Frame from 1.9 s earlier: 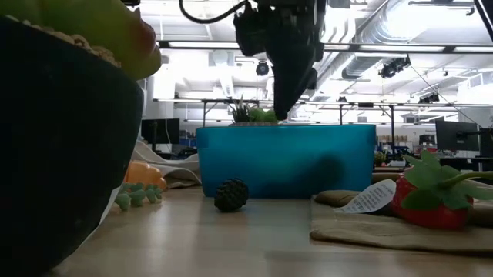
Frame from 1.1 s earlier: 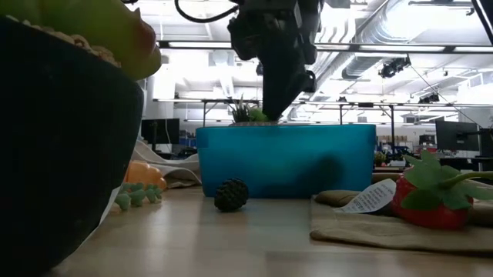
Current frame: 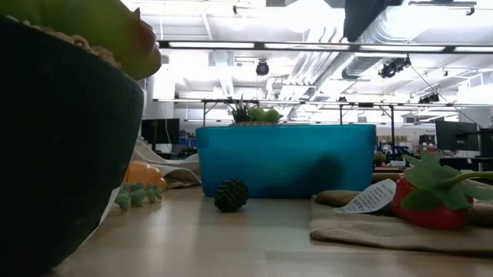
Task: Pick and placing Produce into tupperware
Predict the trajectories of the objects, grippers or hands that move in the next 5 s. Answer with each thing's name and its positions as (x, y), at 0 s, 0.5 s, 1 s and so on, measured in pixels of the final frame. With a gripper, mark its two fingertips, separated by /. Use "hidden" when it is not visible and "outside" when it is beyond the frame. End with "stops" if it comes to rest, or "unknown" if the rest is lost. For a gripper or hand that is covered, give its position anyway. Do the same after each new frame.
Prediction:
robot's left gripper: outside outside outside (5, 83)/(10, 78) outside/(3, 114) outside/(5, 126) outside outside outside outside outside
robot's right gripper: (347, 40)/(351, 43) (392, 45)/(396, 48) (421, 80)/(425, 85) (421, 93)/(425, 97) (423, 95)/(426, 99) (430, 96)/(431, 100) stops

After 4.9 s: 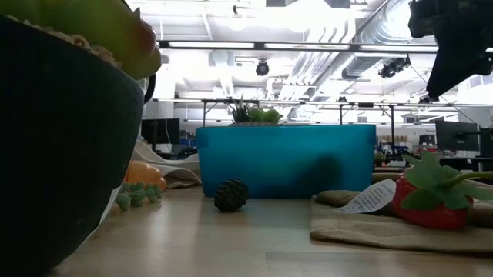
robot's left gripper: outside outside outside outside outside (98, 21)/(98, 12) outside outside outside (243, 38)/(243, 33) (262, 79)/(262, 74)
robot's right gripper: (429, 93)/(431, 97) (429, 93)/(431, 97) (429, 93)/(431, 97) (428, 93)/(429, 97) (426, 92)/(428, 97) (425, 91)/(427, 96) (422, 88)/(424, 93) (398, 72)/(402, 79) (382, 71)/(386, 77) (385, 75)/(390, 82) (404, 89)/(409, 94)

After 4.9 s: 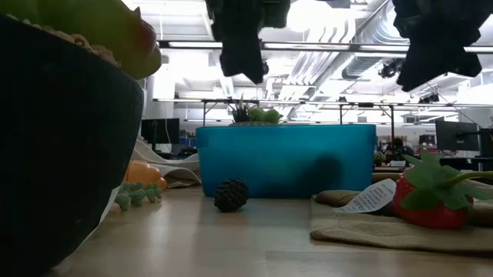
robot's left gripper: (258, 70)/(258, 66) (265, 103)/(266, 99) (265, 107)/(267, 102) (245, 112)/(246, 107) (200, 102)/(200, 102) (180, 64)/(180, 64) (158, 17)/(158, 17) (124, 34)/(124, 34) (98, 93)/(98, 93) (114, 90)/(112, 86) (108, 114)/(98, 102)
robot's right gripper: (398, 86)/(402, 91) (411, 93)/(415, 97) (413, 93)/(417, 98) (413, 93)/(417, 98) (413, 93)/(416, 98) (408, 89)/(411, 94) (405, 85)/(408, 91) (403, 84)/(407, 90) (402, 83)/(405, 89) stops

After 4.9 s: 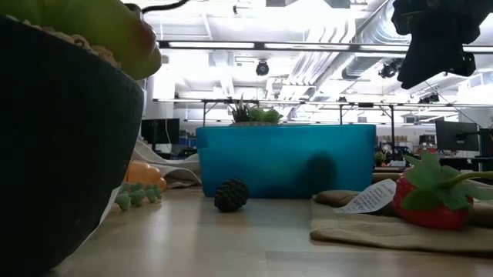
robot's left gripper: (111, 105)/(101, 92) (105, 134)/(94, 120) (112, 149)/(98, 133) (115, 154)/(101, 140) (125, 157)/(109, 142) (120, 166)/(104, 153) (129, 169)/(115, 158) (141, 164)/(122, 154) (146, 162)/(121, 157) (146, 168)/(119, 166) (145, 168)/(117, 165)
robot's right gripper: (400, 83)/(403, 88) (399, 82)/(402, 88) (397, 81)/(401, 87) (397, 80)/(400, 86) (396, 80)/(399, 86) (395, 79)/(398, 85) (392, 78)/(396, 84) (391, 78)/(395, 84) stops

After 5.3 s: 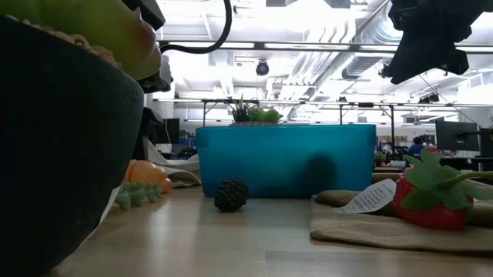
orange toy produce: (143, 178) (143, 178) (143, 178) (146, 155) (149, 119) (145, 68) (157, 10) (167, 10) (202, 20) (234, 51) (249, 90)
robot's left gripper: (144, 167)/(120, 165) (142, 167)/(123, 165) (140, 167)/(122, 165) (147, 145)/(127, 138) (149, 112)/(130, 100) (147, 64)/(129, 44) (163, 10)/outside (164, 6)/outside (200, 16)/(195, 0) (234, 48)/(231, 34) (246, 81)/(243, 68)

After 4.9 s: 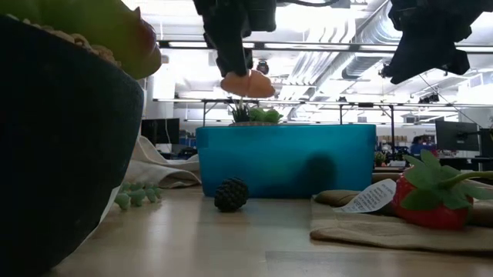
orange toy produce: (247, 84) (258, 115) (261, 126) hidden hidden hidden hidden hidden hidden hidden hidden
robot's left gripper: (244, 79)/(241, 66) (258, 106)/(255, 93) (265, 121)/(265, 110) (263, 122)/(264, 107) (261, 80)/(260, 66) (254, 59)/(253, 49) (243, 29)/(242, 23) outside outside outside (126, 3)/outside
robot's right gripper: (388, 77)/(392, 83) (388, 77)/(392, 83) (388, 77)/(392, 83) (388, 78)/(392, 83) (388, 78)/(392, 83) (392, 78)/(395, 84) (393, 77)/(397, 84) (388, 72)/(392, 79) (383, 65)/(386, 72) (381, 63)/(385, 71) (374, 53)/(378, 62)

